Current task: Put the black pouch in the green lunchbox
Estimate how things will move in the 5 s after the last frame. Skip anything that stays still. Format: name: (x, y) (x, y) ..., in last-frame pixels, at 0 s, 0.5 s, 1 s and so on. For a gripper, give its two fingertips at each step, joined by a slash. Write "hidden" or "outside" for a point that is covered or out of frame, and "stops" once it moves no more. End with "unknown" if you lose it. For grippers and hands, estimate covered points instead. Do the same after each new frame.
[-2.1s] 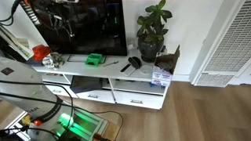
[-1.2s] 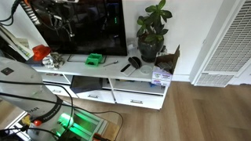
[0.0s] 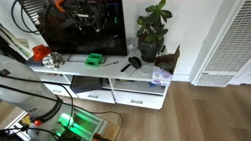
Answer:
gripper: (98, 35)/(86, 34) (119, 38)/(106, 40) (122, 41)/(109, 43) (125, 42)/(112, 44) (131, 51)/(120, 54) (135, 56)/(125, 60) (136, 56)/(126, 60) (134, 59)/(125, 63) (133, 58)/(125, 62) (133, 56)/(126, 61) (134, 56)/(127, 61)

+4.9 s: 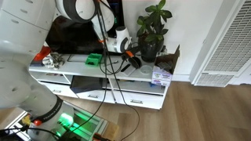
black pouch: (135, 62) (135, 62) (134, 62) (134, 61) (130, 62) (121, 64) (119, 64) (112, 63) (102, 61) (92, 54) (89, 52)
gripper: (134, 56)/(127, 61) (134, 59)/(129, 62) (132, 61)/(131, 62) (131, 61)/(130, 61) (125, 64)/(125, 65) (116, 67)/(115, 68) (114, 67)/(113, 68) (112, 67)/(112, 68) (99, 65)/(98, 66) (89, 58)/(89, 59) (84, 57)/(84, 58)

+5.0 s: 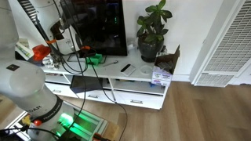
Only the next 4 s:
gripper: (84, 57)/(84, 58) (86, 56)/(85, 57) (86, 56)/(86, 56) (87, 56)/(87, 57) (88, 55)/(86, 59) (85, 50)/(83, 58) (82, 50)/(79, 58) (83, 49)/(77, 57) (86, 46)/(78, 53)

